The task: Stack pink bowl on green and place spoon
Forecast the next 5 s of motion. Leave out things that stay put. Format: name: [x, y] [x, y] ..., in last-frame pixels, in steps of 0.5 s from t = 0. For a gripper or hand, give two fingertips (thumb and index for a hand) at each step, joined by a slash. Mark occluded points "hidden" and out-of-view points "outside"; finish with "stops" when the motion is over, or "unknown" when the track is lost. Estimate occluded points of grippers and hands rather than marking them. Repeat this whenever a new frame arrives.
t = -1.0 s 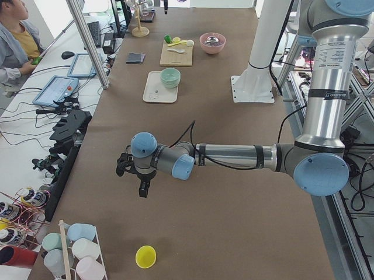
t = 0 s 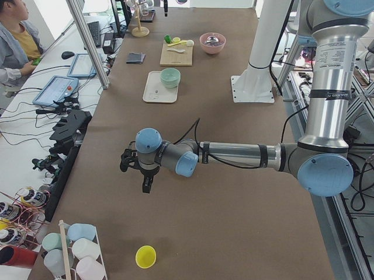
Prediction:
small pink bowl: hidden hidden [174, 161] [174, 161] [174, 161] [174, 158] [173, 129] [171, 101] [170, 72] [170, 69] [170, 67]
left gripper: [146, 193]/[147, 190] [150, 187]/[151, 184] [154, 181]/[155, 179] [160, 178]/[161, 175] [166, 174]/[167, 171] [167, 169]/[169, 166] [168, 139]/[170, 137] [169, 109]/[170, 107] [170, 80]/[171, 78] [170, 77]/[171, 75] [170, 74]/[170, 72]
right gripper: [166, 16]/[166, 15] [167, 17]/[167, 15] [167, 18]/[167, 16] [169, 25]/[169, 23] [170, 31]/[170, 29] [171, 35]/[171, 33] [171, 40]/[171, 38] [172, 44]/[172, 43] [172, 49]/[172, 47] stops

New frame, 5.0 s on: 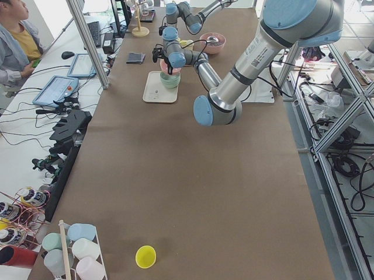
small pink bowl: [170, 66] [170, 73] [170, 74] [170, 74] hidden hidden hidden hidden [170, 74] stops
left gripper: [170, 74]/[171, 72] [168, 77]/[168, 74] [165, 80]/[165, 78] [162, 86]/[163, 83] [161, 94]/[161, 92] [160, 99]/[161, 97] [158, 114]/[159, 112] [151, 142]/[154, 141] [145, 171]/[149, 169] [143, 178]/[147, 177] [143, 178]/[148, 177]
right gripper: [172, 51]/[172, 49] [172, 51]/[172, 49] [169, 49]/[169, 48] [165, 50]/[165, 48] [163, 55]/[163, 53] [160, 50]/[162, 48] [159, 39]/[162, 36] [160, 28]/[162, 26] [161, 17]/[162, 15] [162, 14]/[162, 12] [162, 14]/[162, 12]
person's hand: [33, 62]/[35, 66] [33, 62]/[35, 66] [33, 62]/[36, 66] [34, 62]/[36, 66] [34, 62]/[36, 66] [33, 62]/[36, 66] [33, 59]/[37, 64] [35, 54]/[39, 59] [37, 48]/[42, 54] [39, 46]/[43, 53] [40, 46]/[44, 52]

